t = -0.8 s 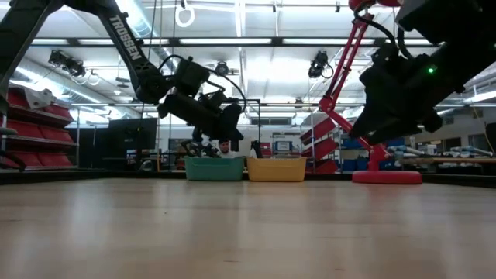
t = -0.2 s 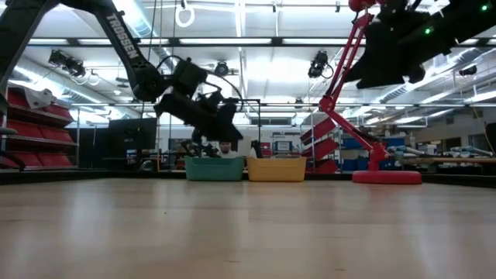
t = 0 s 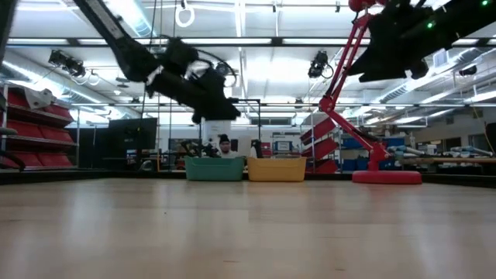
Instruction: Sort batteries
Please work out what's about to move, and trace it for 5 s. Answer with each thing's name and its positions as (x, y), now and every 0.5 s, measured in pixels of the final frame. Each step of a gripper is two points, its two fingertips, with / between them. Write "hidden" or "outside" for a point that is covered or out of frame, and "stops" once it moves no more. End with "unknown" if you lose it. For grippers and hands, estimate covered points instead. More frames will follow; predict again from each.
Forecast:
robot's left gripper: (237, 121)/(242, 117) (192, 92)/(193, 87) (185, 56)/(185, 56) (185, 51)/(185, 51) (165, 64)/(165, 64) (153, 65)/(153, 65) (142, 60)/(142, 60) (135, 66)/(135, 66) (129, 71)/(129, 71) (132, 76)/(132, 76) (130, 75)/(130, 74)
robot's right gripper: (347, 75)/(359, 80) (358, 49)/(358, 49) (383, 10)/(383, 10) (383, 29)/(383, 29) (400, 26)/(400, 26) (407, 30)/(407, 30) (417, 21)/(417, 21) (423, 16)/(423, 16) (422, 22)/(422, 22) (405, 51)/(405, 51) (402, 60)/(402, 60)

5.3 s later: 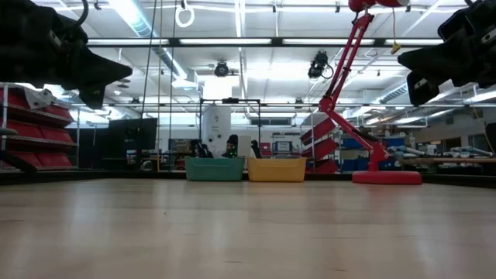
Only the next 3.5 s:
robot's left gripper: (130, 73)/(130, 73) (130, 63)/(130, 63) stops

